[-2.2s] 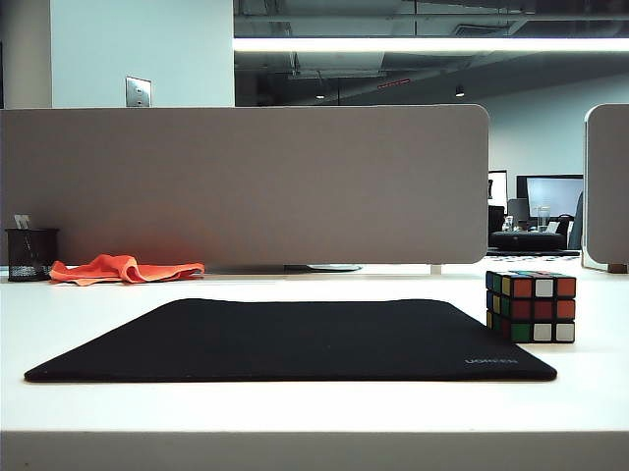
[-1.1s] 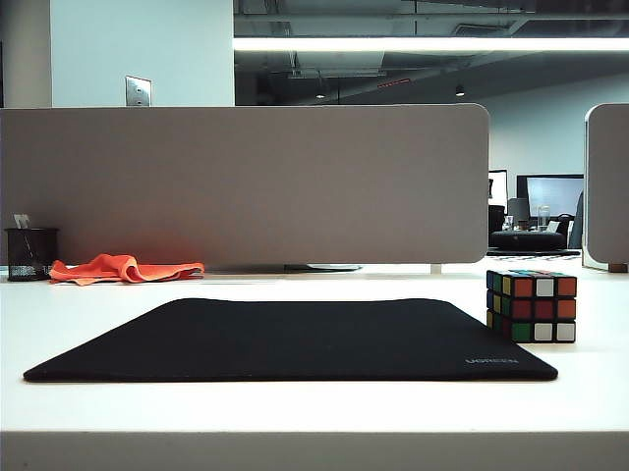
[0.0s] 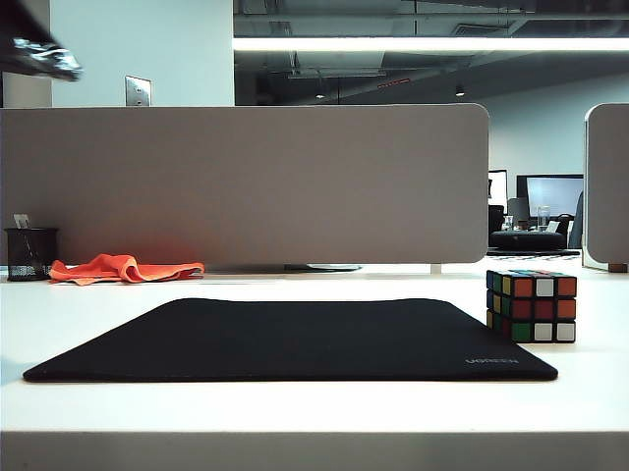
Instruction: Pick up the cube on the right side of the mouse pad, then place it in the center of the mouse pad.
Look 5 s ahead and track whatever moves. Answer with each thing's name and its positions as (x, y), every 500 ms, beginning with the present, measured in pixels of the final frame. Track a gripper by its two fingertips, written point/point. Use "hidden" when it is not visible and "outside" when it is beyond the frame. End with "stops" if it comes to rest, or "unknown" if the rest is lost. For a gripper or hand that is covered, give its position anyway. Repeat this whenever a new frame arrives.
Rubik's cube: (531, 306) (531, 306) (531, 306) (531, 306) (532, 306) (533, 306) (472, 196) (386, 160) (332, 240) (328, 270) (330, 295)
robot's left gripper: (78, 73)/(79, 72) (123, 85)/(143, 65) (123, 86)/(144, 66) (123, 86)/(144, 66) (122, 89)/(143, 68) (122, 89)/(143, 69) (121, 90)/(143, 70) (121, 90)/(142, 70) (118, 99)/(140, 79) stops
robot's right gripper: outside (548, 152)/outside (493, 227)/(572, 229) (501, 283)/(584, 280) (494, 309)/(575, 308) (507, 308)/(564, 307) (455, 160)/(504, 168) (340, 153)/(382, 164) (311, 245)/(353, 248) (307, 273)/(349, 272) (298, 276)/(359, 274)

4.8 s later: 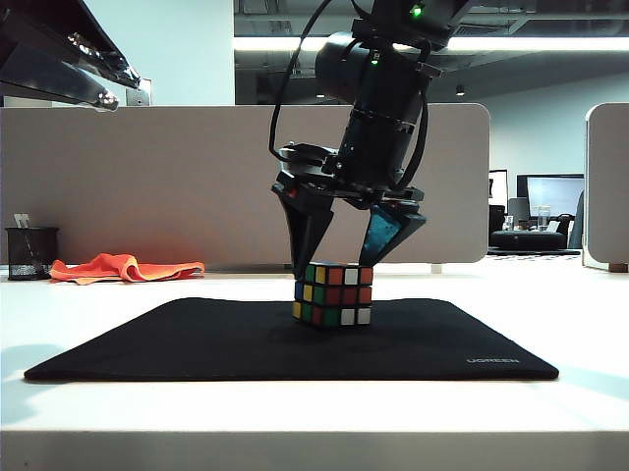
robot's left gripper: (118, 101)/(138, 82) (118, 101)/(138, 82) (106, 77)/(107, 77) outside outside outside outside outside outside outside outside
robot's right gripper: (298, 276)/(358, 274) (342, 168)/(367, 171) (468, 27)/(468, 27) outside outside outside outside outside outside stops

